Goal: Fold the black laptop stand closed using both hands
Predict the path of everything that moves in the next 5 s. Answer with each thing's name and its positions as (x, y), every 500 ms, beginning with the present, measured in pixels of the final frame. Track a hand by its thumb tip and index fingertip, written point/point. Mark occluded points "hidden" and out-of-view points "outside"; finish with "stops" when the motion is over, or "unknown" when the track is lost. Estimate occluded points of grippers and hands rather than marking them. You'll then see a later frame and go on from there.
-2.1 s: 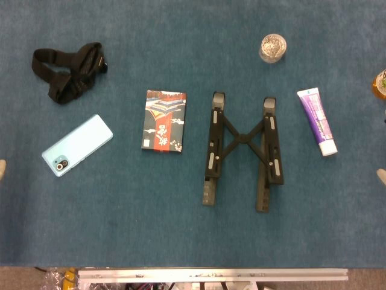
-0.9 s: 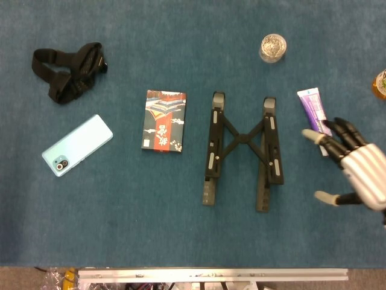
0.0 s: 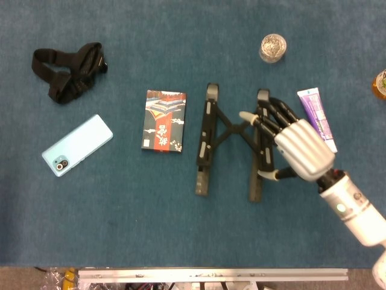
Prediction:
black folding laptop stand: (235, 141) (224, 129) (222, 126) (224, 121) (228, 111) stops
right robot hand: (259, 172)/(241, 114) (248, 144)/(232, 82) (249, 111)/(236, 47) (248, 85)/(239, 20) (251, 62)/(244, 3) (251, 61)/(244, 0) (241, 90)/(231, 18) (220, 131)/(201, 62) (185, 146)/(164, 84) (167, 143)/(148, 84) (177, 131)/(164, 76)

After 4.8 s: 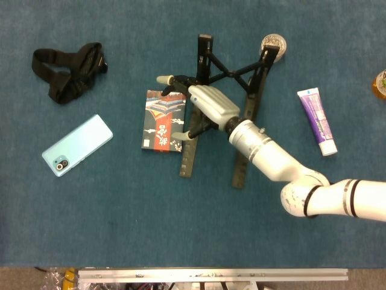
right robot hand: (173, 135)/(158, 79) (185, 125)/(173, 70) (188, 137)/(173, 79) (240, 153)/(223, 94) (252, 147)/(239, 90) (254, 146)/(242, 89) (254, 153)/(240, 96) (249, 143)/(237, 86) (249, 138)/(238, 77) (259, 128)/(251, 58) (263, 122)/(257, 53)

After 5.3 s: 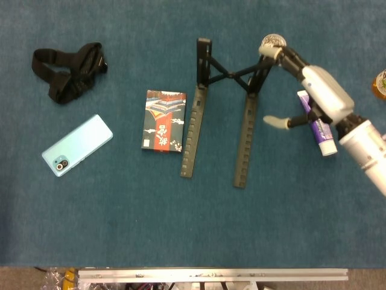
black folding laptop stand: (227, 109) (222, 124) (220, 127) stops
left robot hand: outside outside outside outside outside (1, 168)/(0, 112) (4, 166)/(0, 109) (45, 163)/(49, 109) (93, 160)/(108, 110) (133, 160)/(154, 114) (154, 157)/(175, 112)
right robot hand: (265, 119)/(260, 50) (276, 158)/(264, 88) (280, 179)/(263, 109) (276, 183)/(249, 122) (278, 181)/(242, 131) (270, 175)/(234, 125) (245, 183)/(205, 133) (279, 170)/(247, 113) (311, 161)/(289, 100) (321, 159)/(304, 96) (324, 158)/(309, 93)

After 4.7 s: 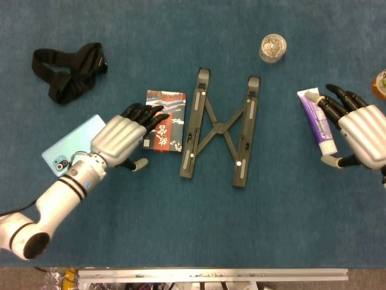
red and dark illustrated box: (164, 121) (164, 121) (164, 108) (164, 95) (165, 91) stops
left robot hand: (147, 161)/(168, 115) (159, 154)/(179, 109) (160, 138)/(177, 94) (151, 123)/(166, 78) (130, 123)/(145, 74) (115, 129)/(129, 78) (113, 134)/(126, 83) (124, 138)/(138, 89) (142, 140)/(157, 93) (155, 143)/(171, 98) (167, 145)/(182, 100)
right robot hand: (322, 158)/(306, 94) (326, 157)/(311, 93) (325, 158)/(311, 94) (317, 163)/(296, 102) (293, 170)/(260, 121) (273, 176)/(233, 135) (262, 178)/(221, 140) (259, 175)/(219, 137) (257, 172)/(217, 134) (253, 171)/(214, 133) (250, 169)/(210, 131)

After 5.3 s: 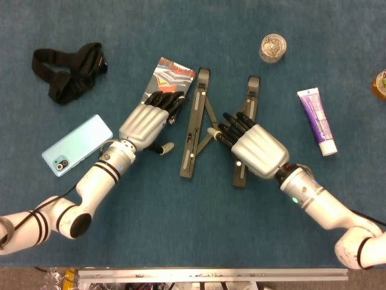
black folding laptop stand: (220, 127) (217, 126) (215, 126) (213, 127) (210, 127) (206, 129) stops
left robot hand: (173, 144)/(186, 99) (177, 144)/(194, 99) (179, 144)/(195, 102) (179, 144)/(195, 101) (182, 145)/(197, 105) (181, 147)/(193, 108) (173, 149)/(185, 103) (145, 130)/(157, 81) (97, 115)/(95, 62) (82, 115)/(72, 62) (74, 115)/(62, 61)
right robot hand: (249, 168)/(209, 130) (243, 167)/(203, 129) (237, 167)/(197, 129) (232, 166)/(192, 129) (224, 166)/(183, 128) (214, 164)/(178, 129) (215, 165)/(178, 128) (229, 169)/(186, 132) (223, 173)/(172, 147) (216, 169)/(165, 149) (213, 167)/(163, 149)

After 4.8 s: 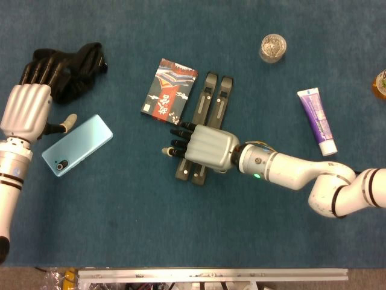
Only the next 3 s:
left robot hand: (75, 115)/(63, 62) (73, 115)/(60, 61) (75, 115)/(63, 62) (76, 117)/(64, 63) (75, 116)/(63, 64) (60, 113)/(48, 60) (31, 124)/(24, 69)
right robot hand: (214, 169)/(163, 151) (212, 166)/(162, 146) (209, 164)/(162, 143) (207, 164)/(164, 144) (211, 162)/(165, 139) (240, 142)/(204, 108) (331, 127)/(314, 77)

